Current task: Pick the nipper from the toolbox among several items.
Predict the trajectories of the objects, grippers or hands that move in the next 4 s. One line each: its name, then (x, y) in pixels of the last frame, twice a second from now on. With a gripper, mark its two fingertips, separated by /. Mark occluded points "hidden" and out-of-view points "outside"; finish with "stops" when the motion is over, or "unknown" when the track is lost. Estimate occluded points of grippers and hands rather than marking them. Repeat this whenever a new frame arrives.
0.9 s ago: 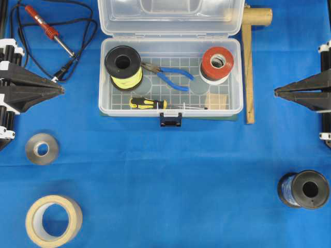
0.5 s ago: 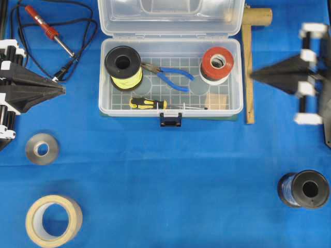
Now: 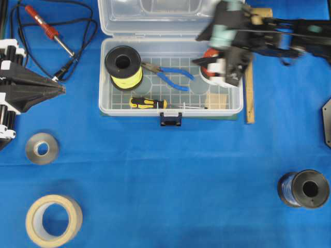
blue-handled nipper pliers: (168, 76) (168, 76) (167, 73) (170, 65) (174, 53) (173, 102) (172, 152) (172, 163) (172, 163)
left gripper: (65, 89)/(65, 91) (66, 89)/(66, 91) (66, 89)/(66, 91) (66, 89)/(66, 91) (66, 89)/(66, 91) (66, 86)/(66, 88) (67, 82)/(67, 85) stops
right gripper: (193, 60)/(193, 63) (180, 64)/(181, 71) (173, 65)/(174, 72) (179, 57)/(179, 62) (190, 45)/(189, 50) (187, 93)/(187, 99) (185, 142)/(185, 149) (204, 130)/(205, 146) (229, 100)/(231, 127)

